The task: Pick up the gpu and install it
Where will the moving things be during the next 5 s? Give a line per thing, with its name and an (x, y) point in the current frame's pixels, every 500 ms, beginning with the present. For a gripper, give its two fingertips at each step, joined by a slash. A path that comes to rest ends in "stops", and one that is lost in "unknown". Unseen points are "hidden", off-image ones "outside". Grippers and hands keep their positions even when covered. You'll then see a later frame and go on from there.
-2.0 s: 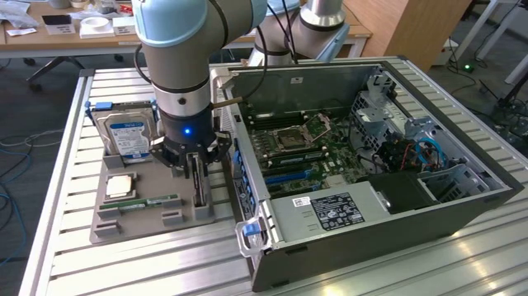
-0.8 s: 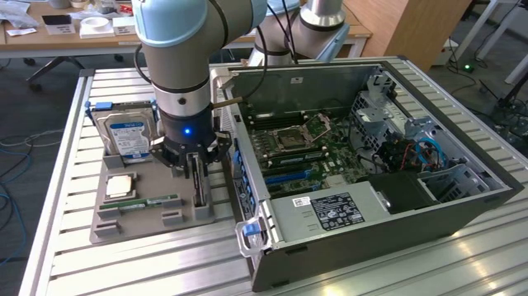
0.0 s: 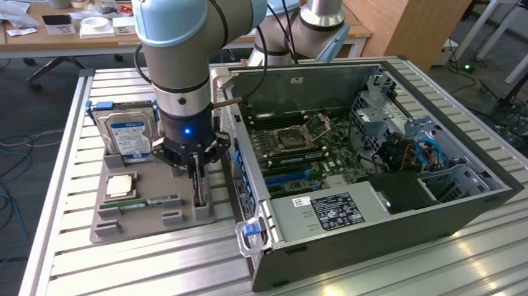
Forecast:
graphics card: (197, 178) (197, 178) (197, 178) (197, 178) (197, 178) (197, 178) (197, 176) (197, 172) (196, 168) (196, 164) (195, 157)
gripper: (201, 172)/(193, 173) (201, 172)/(193, 173) (201, 172)/(193, 173) (201, 172)/(193, 173) (201, 172)/(193, 173) (201, 172)/(193, 173) (201, 171)/(193, 172) (201, 168)/(192, 169) (200, 164)/(191, 165) (200, 158)/(191, 159) (199, 151)/(190, 152)

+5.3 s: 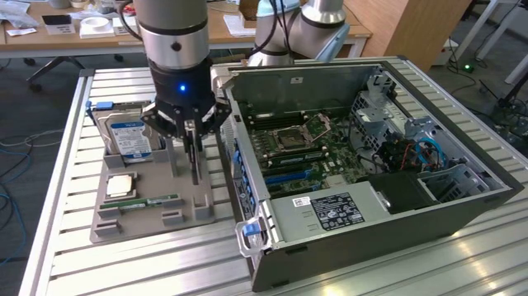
graphics card: (194, 152) (193, 143) (192, 134) (191, 127) (189, 116) (188, 103) (186, 90) (186, 84) stops
gripper: (199, 146)/(189, 147) (198, 139)/(188, 140) (197, 132)/(187, 133) (196, 125)/(186, 126) (196, 118)/(185, 119) (195, 108)/(183, 109) (193, 90)/(181, 91) (192, 86)/(180, 86) stops

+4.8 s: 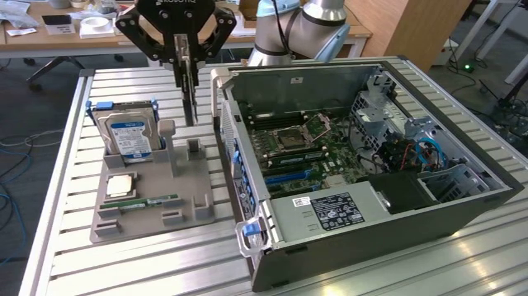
graphics card: (187, 82) (190, 82) (196, 82) (203, 81) (210, 81) (217, 81) (224, 80) (229, 80) (233, 80) (242, 79) (248, 79)
gripper: (193, 85)/(181, 86) (196, 85)/(184, 86) (201, 85)/(189, 85) (208, 84)/(196, 85) (215, 83)/(204, 84) (222, 83)/(210, 84) (227, 83)/(215, 83) (232, 82)/(221, 83) (238, 82)/(227, 82) (244, 81)/(233, 82) (250, 81)/(239, 81)

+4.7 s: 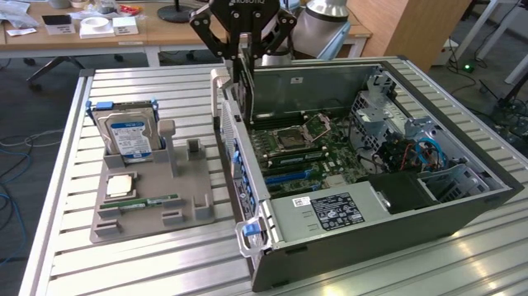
graphics card: (245, 79) (251, 78) (256, 78) (262, 77) (269, 76) (276, 76) (284, 75) (293, 75) (303, 74) (313, 73) (323, 72)
gripper: (246, 81)/(235, 82) (252, 81)/(241, 81) (258, 80)/(247, 81) (263, 80)/(252, 80) (270, 79)/(259, 80) (276, 79)/(266, 79) (283, 78)/(273, 79) (292, 77)/(282, 78) (303, 77)/(293, 77) (314, 76)/(305, 76) (325, 75)/(316, 75)

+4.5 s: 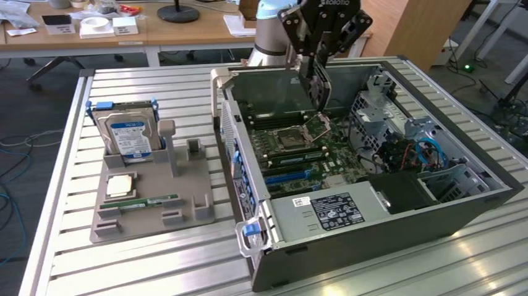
graphics card: (313, 73) (323, 72) (333, 72) (344, 71) (353, 70) (358, 70) (363, 69) (373, 68) (379, 68) (381, 68) (384, 67)
gripper: (314, 76)/(305, 76) (325, 75)/(316, 75) (336, 74)/(327, 75) (345, 73)/(336, 74) (355, 73)/(346, 73) (359, 72)/(351, 73) (363, 72)/(355, 72) (375, 71)/(366, 72) (382, 71)/(374, 71) (383, 71)/(375, 71) (387, 70)/(379, 71)

